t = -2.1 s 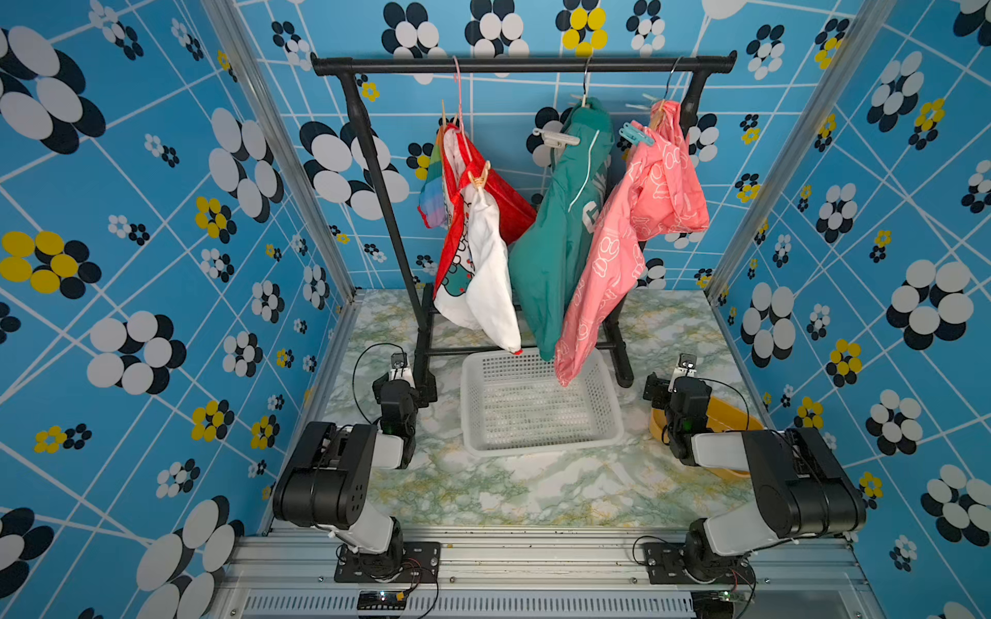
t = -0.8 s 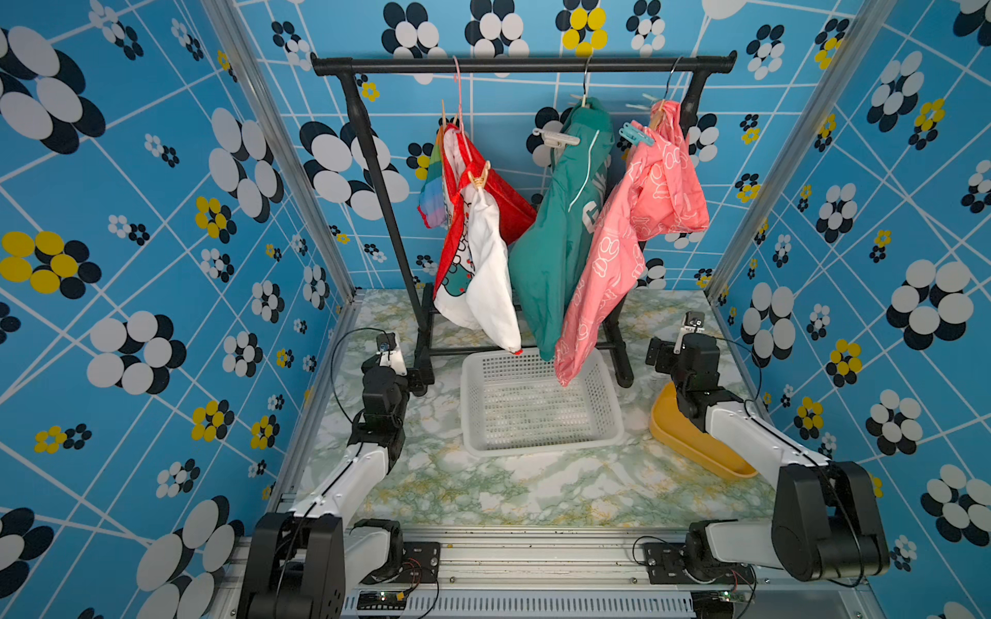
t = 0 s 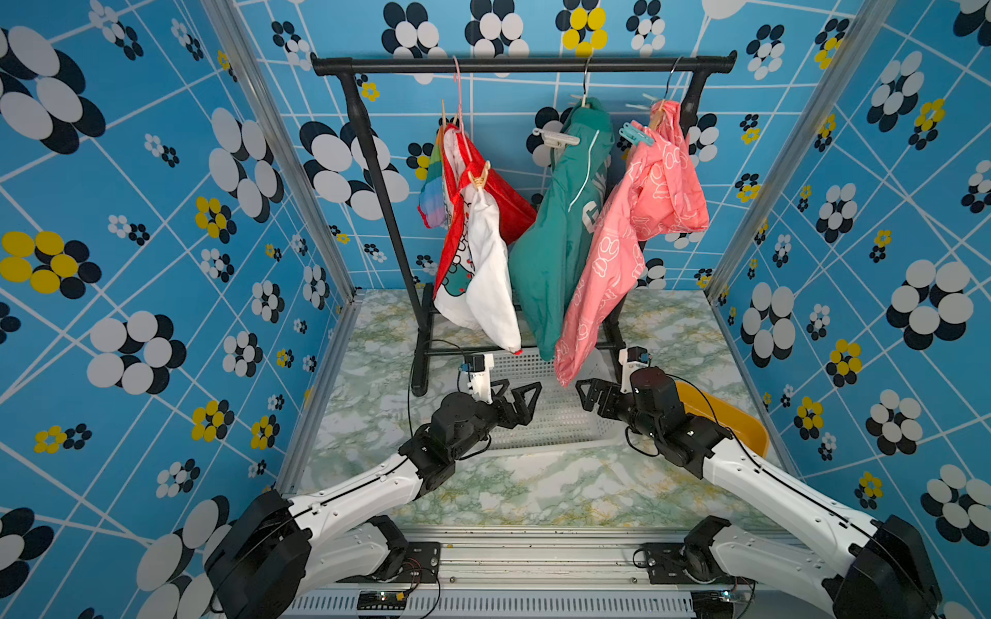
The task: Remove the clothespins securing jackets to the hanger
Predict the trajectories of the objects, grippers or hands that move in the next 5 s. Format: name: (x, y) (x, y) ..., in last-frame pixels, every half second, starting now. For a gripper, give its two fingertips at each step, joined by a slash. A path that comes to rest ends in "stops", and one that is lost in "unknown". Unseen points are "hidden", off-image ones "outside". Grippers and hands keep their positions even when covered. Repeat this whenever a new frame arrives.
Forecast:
red, white and rainbow jacket: (477, 235) (477, 235) (477, 235) (477, 235) (477, 235) (478, 235) (480, 235) (470, 229) (456, 216) (471, 232) (482, 243)
pink wire hanger: (461, 127) (461, 127) (461, 127) (461, 127) (461, 127) (462, 127) (463, 129) (461, 130) (460, 131) (465, 133) (482, 141)
wooden clothespin: (443, 113) (443, 113) (443, 113) (443, 113) (443, 113) (441, 113) (434, 112) (429, 107) (429, 98) (461, 114) (504, 123)
black clothes rack: (523, 217) (523, 217) (523, 217) (523, 217) (523, 217) (523, 217) (523, 217) (523, 217) (523, 217) (520, 219) (508, 231)
robot's left gripper: (509, 381)/(540, 385) (535, 378)/(564, 393) (538, 381)/(567, 400) (498, 344)/(534, 366) (445, 249)/(484, 257) (466, 212)/(491, 217) (502, 213)/(532, 218) (494, 199)/(513, 202) (482, 195)/(484, 196) (450, 204)/(453, 205) (468, 212)/(471, 213)
robot's right gripper: (577, 385)/(609, 391) (577, 387)/(610, 397) (577, 383)/(609, 393) (599, 348)/(639, 354) (602, 346)/(640, 347) (613, 346)/(649, 346) (615, 344)/(652, 343) (618, 344)/(656, 344) (614, 347)/(653, 348) (607, 346)/(645, 347) (603, 345)/(641, 345)

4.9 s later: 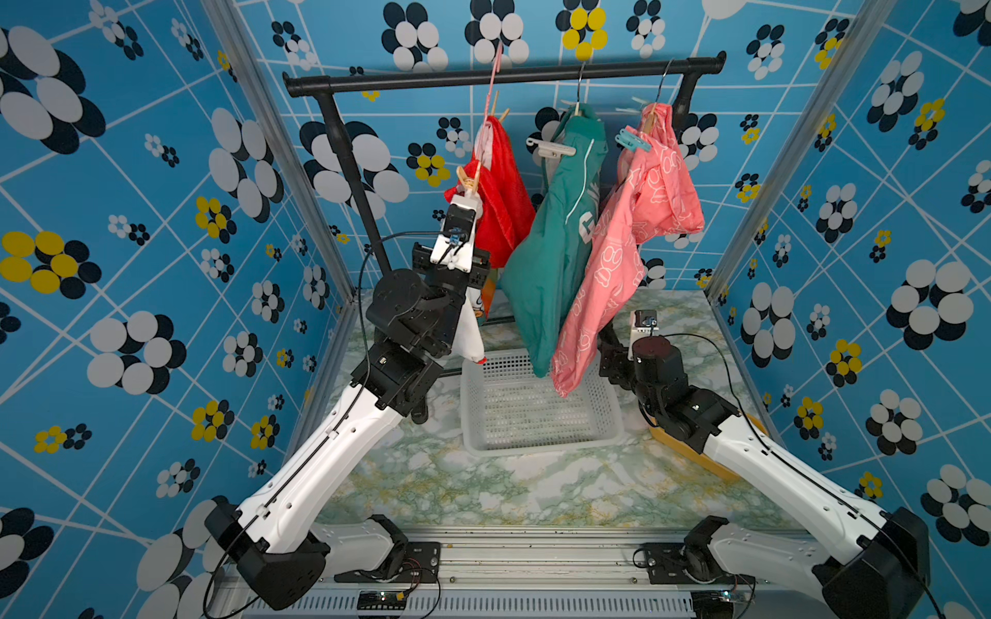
red, white and rainbow jacket: (483, 232) (477, 286) (458, 360) (511, 391) (576, 396) (549, 388) (531, 391) (533, 398) (537, 402) stops
pink wire hanger: (485, 132) (471, 180) (466, 277) (544, 320) (610, 331) (572, 319) (547, 326) (539, 340) (536, 352) (541, 355) (543, 362)
wooden clothespin: (469, 180) (438, 220) (437, 301) (506, 331) (559, 331) (530, 322) (507, 334) (498, 352) (495, 367) (495, 374) (495, 383)
wooden clothespin: (502, 119) (511, 136) (499, 261) hidden hidden hidden hidden hidden (579, 340) (590, 336) (597, 345)
green jacket: (556, 238) (564, 240) (561, 236) (570, 236) (581, 232) (574, 229) (566, 227) (562, 223) (566, 220) (551, 205) (554, 203)
pink jacket: (630, 231) (636, 229) (634, 230) (642, 222) (657, 204) (655, 202) (653, 198) (653, 201) (653, 206) (645, 204) (644, 202)
robot's left gripper: (465, 210)/(468, 211) (435, 256)/(438, 257) (426, 330)/(429, 331) (488, 357)/(490, 359) (528, 349)/(529, 352) (508, 319)/(509, 321) (488, 352)/(489, 354) (474, 369)/(475, 370) (476, 384)/(477, 385) (478, 393)/(479, 395) (476, 402)/(477, 404)
robot's right gripper: (603, 345)/(640, 345) (606, 343)/(643, 344) (609, 330)/(646, 332) (594, 320)/(628, 321) (617, 275)/(648, 284) (628, 297)/(661, 305) (592, 318)/(622, 310) (563, 332)/(590, 327) (577, 294)/(602, 291) (550, 255)/(573, 255) (554, 260)/(591, 263)

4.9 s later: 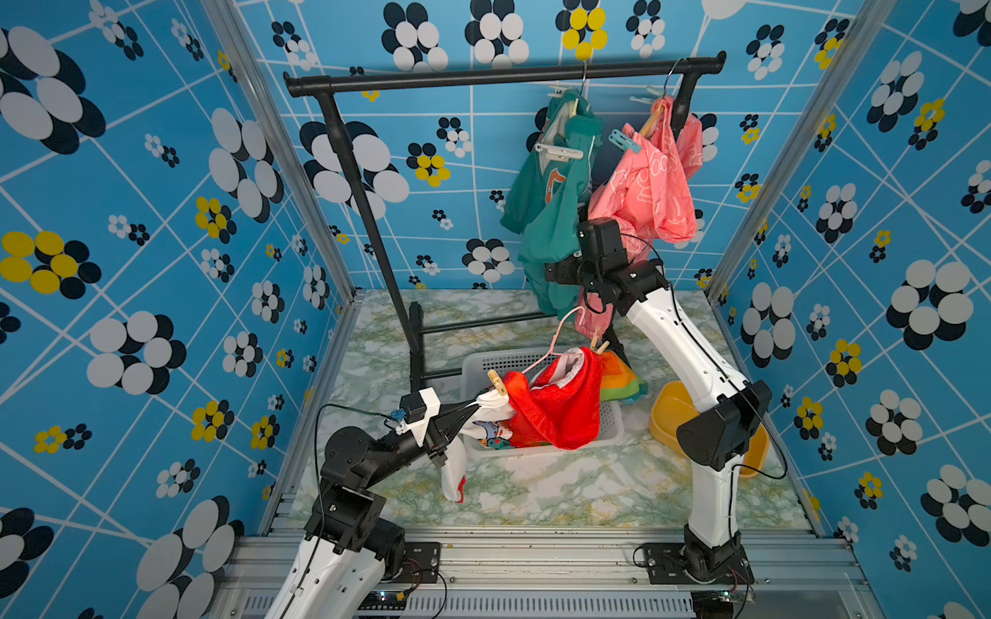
pink wire hanger: (543, 362) (543, 364) (543, 361) (568, 378) (567, 362) (559, 354) (559, 360) (558, 366) (561, 373) stops
wooden clothespin: (495, 382) (494, 384) (495, 379) (517, 393) (525, 374) (520, 369) (518, 377) (516, 384) (519, 393) stops
wooden clothespin: (598, 345) (596, 344) (599, 344) (619, 365) (610, 353) (600, 346) stops
green jacket: (551, 203) (567, 206) (576, 218) (571, 218) (574, 220) (570, 219) (573, 222) (571, 219) (570, 216) stops
pink jacket: (643, 201) (650, 204) (666, 215) (674, 224) stops
robot's left gripper: (476, 402)/(478, 404) (475, 404)/(476, 406) (478, 399)/(479, 401) (496, 412)/(497, 414) (507, 392)/(508, 394) (502, 386)/(504, 388) (501, 398)/(502, 400) (499, 404)/(500, 406) (501, 414)/(503, 416) stops
robot's right gripper: (547, 259)/(583, 261) (573, 264)/(614, 269) (609, 272)/(657, 278) (619, 296)/(666, 303) (633, 316)/(681, 325) (621, 352)/(663, 369) (601, 339)/(627, 367) (587, 338)/(603, 366) (593, 321)/(608, 346) (595, 338)/(610, 359) (596, 344)/(606, 358)

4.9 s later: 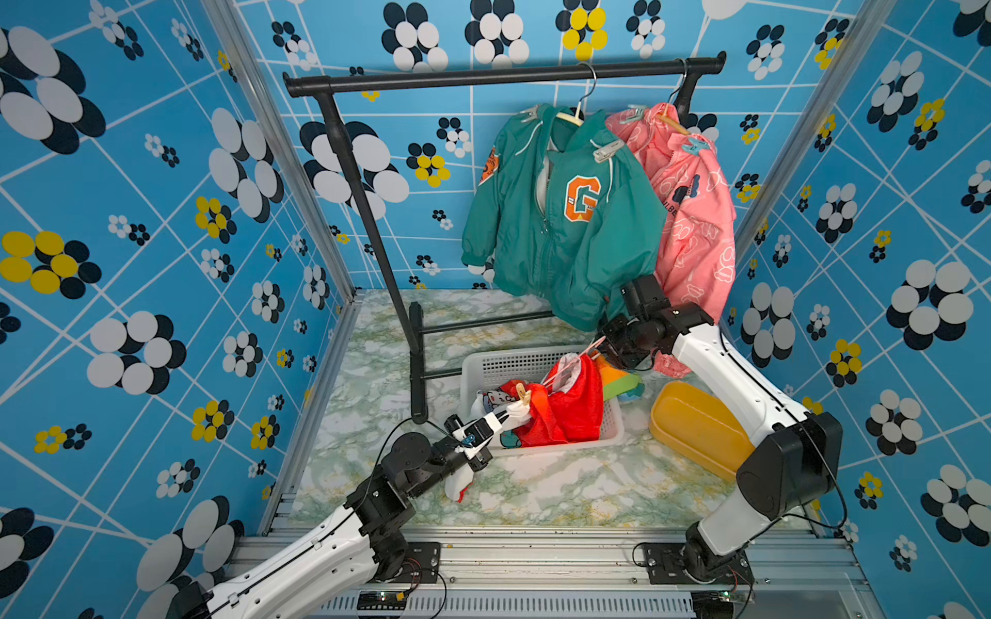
red, white and rainbow jacket: (548, 409) (548, 408) (548, 407) (548, 407) (549, 408) (550, 409) (550, 409) (551, 409) (551, 407) (557, 399) (570, 402)
pink wire hanger: (561, 376) (559, 373) (557, 371) (558, 372) (561, 374) (564, 374) (564, 374) (565, 374) (565, 371) (581, 362) (609, 357)
wooden clothespin: (523, 395) (520, 392) (519, 390) (519, 391) (522, 395) (525, 396) (525, 396) (527, 395) (530, 390) (545, 378) (570, 370)
wooden clothespin: (596, 351) (593, 348) (592, 347) (592, 347) (594, 349) (596, 351) (596, 351) (601, 349) (627, 347) hidden hidden
robot's left gripper: (506, 413)/(508, 415) (503, 410)/(504, 412) (502, 410)/(503, 412) (503, 411)/(504, 413) (506, 415)/(507, 417) (508, 416)/(509, 418) (508, 417)/(509, 419) (510, 416)/(511, 418) (512, 409)/(513, 410) (526, 395)/(527, 397) (548, 385)/(549, 387)
robot's right gripper: (596, 342)/(607, 358) (597, 344)/(607, 358) (598, 344)/(607, 357) (599, 338)/(609, 352) (587, 330)/(603, 355) (585, 339)/(599, 358) (587, 347)/(596, 359) (592, 349)/(597, 355) (635, 333)/(641, 338) (702, 398)/(711, 404) (679, 377)/(707, 393)

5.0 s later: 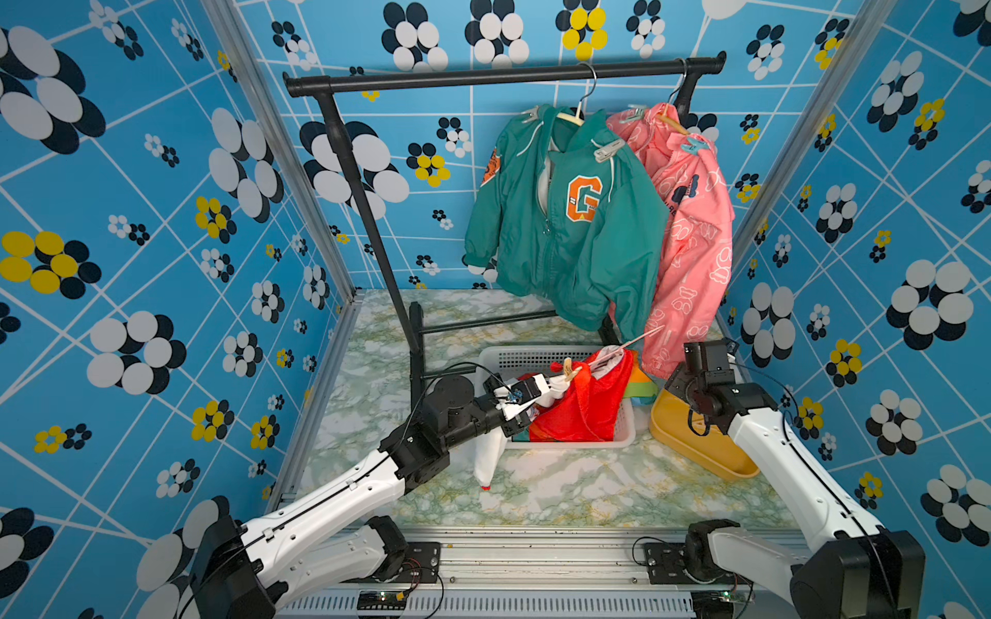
red, white and rainbow jacket: (570, 402) (573, 401) (575, 404) (577, 400) (580, 385) stops
pink wire hanger: (609, 357) (619, 350) (625, 352) (627, 351) (623, 345) stops
wooden clothespin: (570, 370) (587, 357) (593, 359) (600, 359) (608, 354) (609, 353) stops
white plastic basket: (556, 396) (557, 396) (559, 396) (564, 393) (573, 384) stops
robot's left gripper: (548, 385)/(549, 387) (565, 370)/(566, 372) (573, 378)/(574, 380) (583, 368)/(583, 370) (590, 364)/(590, 365) (594, 368)/(594, 369) stops
robot's right gripper: (679, 377)/(707, 393) (676, 372)/(699, 382) (621, 359)/(639, 361) (645, 329)/(668, 345) (628, 342)/(649, 365) (607, 344)/(626, 365) (607, 348)/(618, 362) (611, 351)/(617, 358) (615, 348)/(620, 354) (617, 346)/(621, 352) (623, 341)/(627, 346)

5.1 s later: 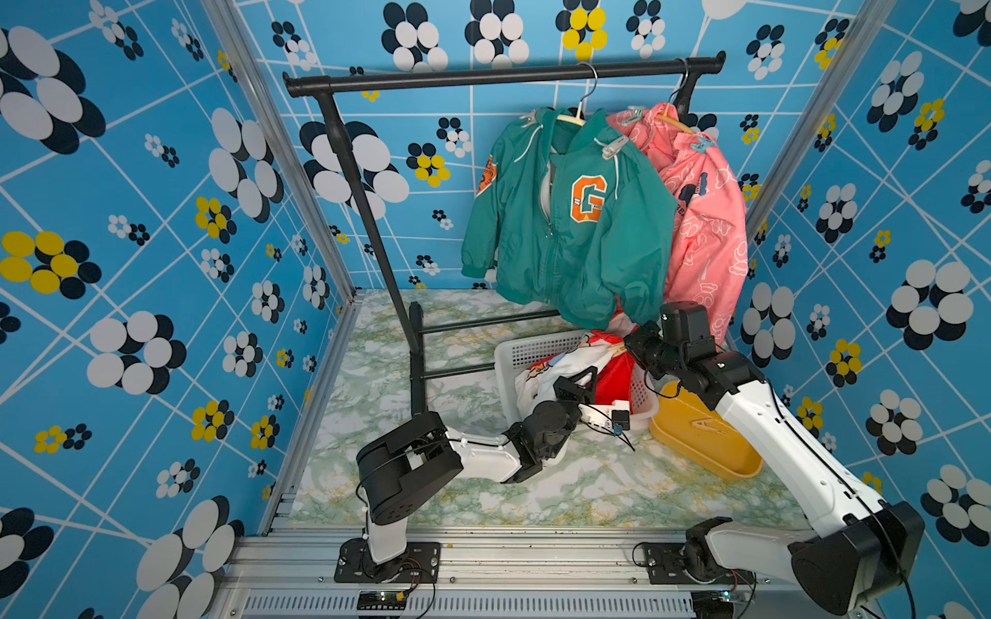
pink wire hanger: (622, 342) (616, 339) (612, 336) (612, 340) (614, 344) (609, 345) (607, 347) (608, 354) (606, 357) stops
wooden clothespin: (616, 348) (632, 336) hidden hidden hidden (692, 427) (692, 427) hidden hidden (692, 427) (692, 427)
robot's left gripper: (595, 368)/(595, 369) (586, 366)/(586, 367) (568, 359)/(569, 361) (559, 365)/(560, 367) (559, 371)/(560, 373) (558, 371)/(559, 373) (548, 369)/(550, 371) (551, 377)/(552, 379) (545, 366)/(552, 380) (541, 322)/(570, 364) (547, 331)/(585, 363)
robot's right gripper: (626, 339)/(630, 344) (642, 328)/(646, 333) (691, 354)/(695, 359) (705, 411)/(710, 416) (696, 404)/(710, 420) (693, 392)/(712, 412) (647, 363)/(665, 367) (610, 342)/(630, 339) (617, 325)/(618, 325) (605, 320)/(607, 319) (595, 307)/(596, 307)

